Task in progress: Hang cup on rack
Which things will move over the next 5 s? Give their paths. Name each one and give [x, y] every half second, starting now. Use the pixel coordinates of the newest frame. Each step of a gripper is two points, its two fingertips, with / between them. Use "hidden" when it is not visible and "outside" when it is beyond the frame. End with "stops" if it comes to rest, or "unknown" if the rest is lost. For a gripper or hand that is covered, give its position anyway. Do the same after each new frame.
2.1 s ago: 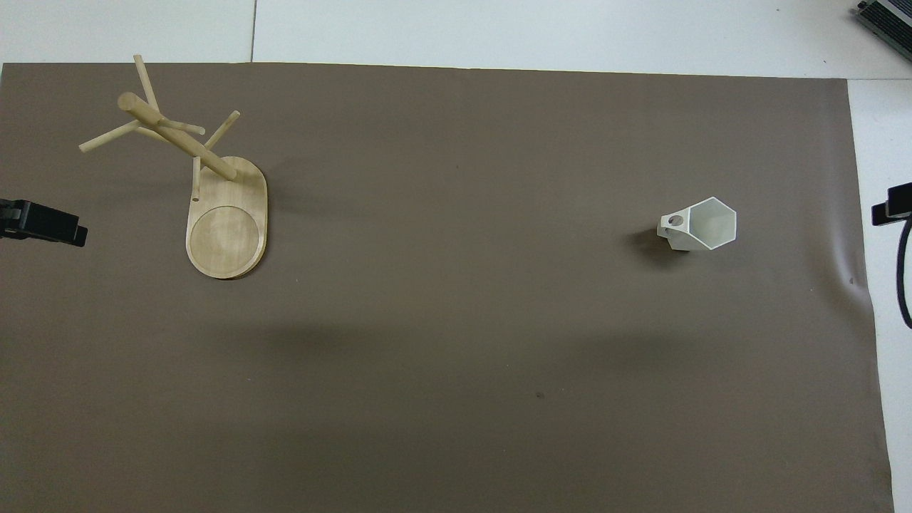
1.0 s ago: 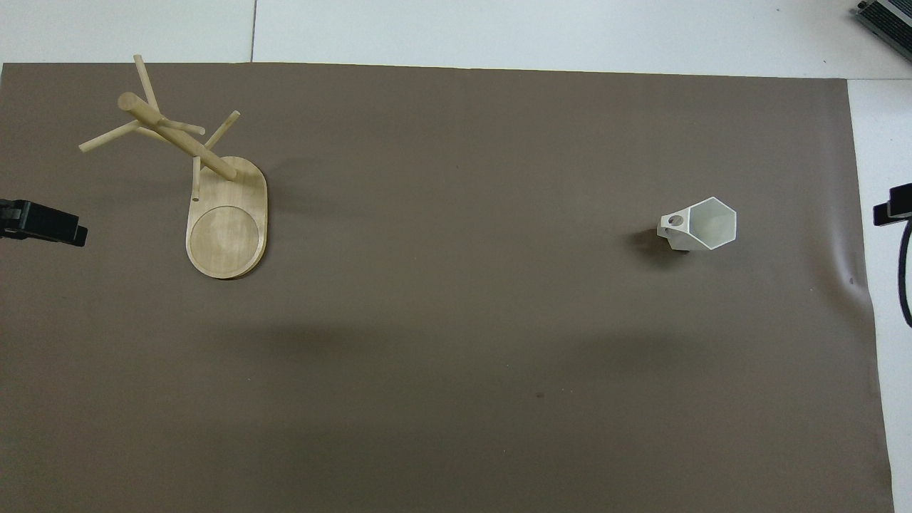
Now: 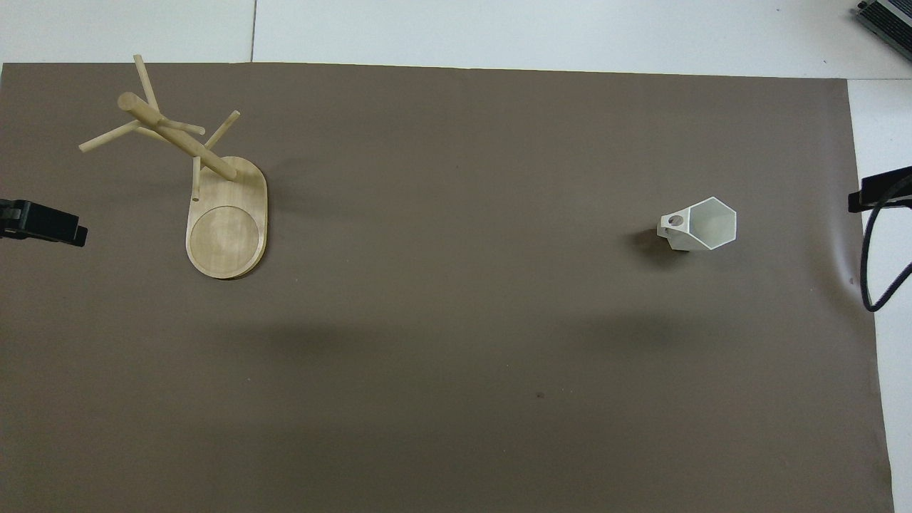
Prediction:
white faceted cup: [700, 225] [700, 225] [700, 225] [700, 225] [700, 225] [700, 225] [696, 218] [693, 214] [654, 200] [557, 202] [520, 201]
robot's left gripper: [76, 235]/outside [76, 235]/outside [76, 235]/outside [84, 235]/[6, 226] [87, 236]/[11, 227] [91, 242]/[15, 234] [97, 227]/[20, 228] [112, 217]/[36, 228] [128, 207]/[57, 231] [163, 175]/[116, 229] [234, 144]/[209, 215]
robot's right gripper: [896, 212]/[825, 206] [826, 225]/[766, 220] [789, 214]/[733, 210] [761, 214]/[709, 212] [753, 218]/[704, 216] [730, 217]/[708, 216] [720, 212]/[717, 212] [726, 210]/[724, 210] [690, 189]/[688, 189] [591, 192]/[589, 192] [519, 193]/[517, 193]

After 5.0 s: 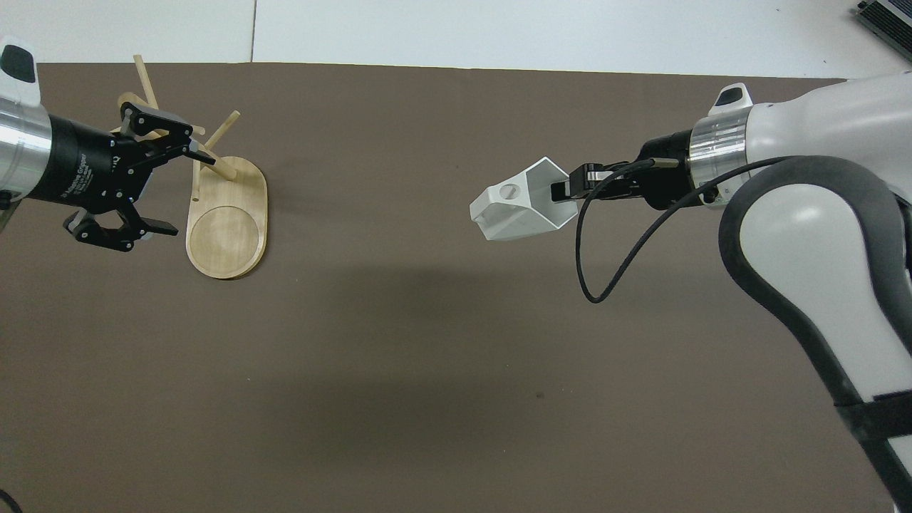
white faceted cup: [524, 201] [434, 195] [365, 191] [359, 192] [351, 195] [348, 194] [343, 191] stops
robot's left gripper: [231, 146]/[205, 216] [294, 134]/[287, 209] [322, 140]/[322, 213] [328, 171]/[323, 241] [310, 183]/[302, 253] [306, 196]/[298, 268] [310, 186]/[308, 258] [295, 176]/[295, 251] [299, 171]/[300, 247] [313, 176]/[315, 252] [315, 181]/[317, 238]
robot's right gripper: [523, 193]/[521, 193] [446, 195]/[445, 194] [404, 195]/[402, 194] [400, 196]/[398, 195] [392, 200]/[391, 199] [389, 200]/[387, 198] [387, 195]/[385, 194] [379, 196]/[378, 195] stops

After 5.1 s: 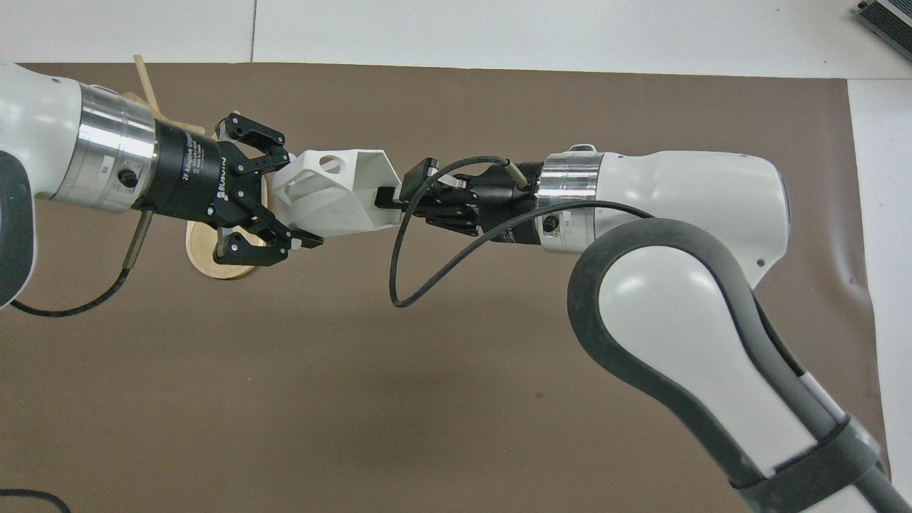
white faceted cup: [338, 192] [335, 183] [333, 175] [321, 165] [269, 138] [239, 125] [223, 125] [213, 131] [213, 137] [210, 140] [204, 140]
robot's left gripper: [315, 181]/[317, 238] [313, 171]/[318, 226] [303, 164]/[316, 215] [263, 160]/[287, 200] [220, 147]/[251, 174] [213, 151]/[246, 169] [202, 155]/[236, 166] [203, 165]/[238, 169] [201, 172]/[236, 173] [191, 172]/[231, 173] [172, 179]/[222, 186]
robot's right gripper: [379, 199]/[377, 198] [389, 205]/[370, 189] [421, 198]/[381, 161] [580, 164]/[528, 155] [767, 192]/[705, 208] [818, 219]/[749, 226] [859, 212]/[785, 215] [909, 214]/[828, 215] outside/[861, 214] outside/[865, 210] outside/[856, 215]

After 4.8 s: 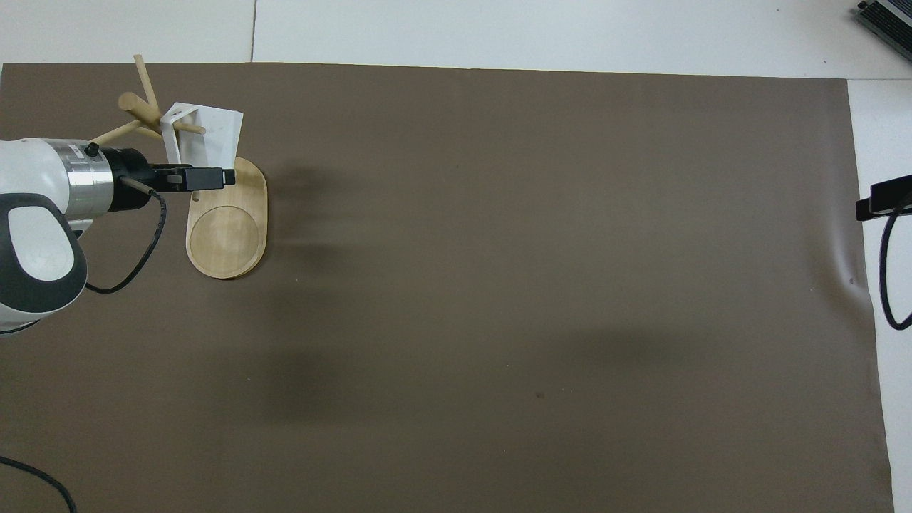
robot's left gripper: [179, 172]/[227, 175] [158, 190]/[210, 207] [181, 191]/[214, 245] [183, 205]/[166, 270] [163, 212]/[117, 264] [132, 225]/[60, 241] [115, 221]/[37, 225] [92, 217]/[8, 215] [85, 214]/outside [81, 214]/outside [77, 213]/outside

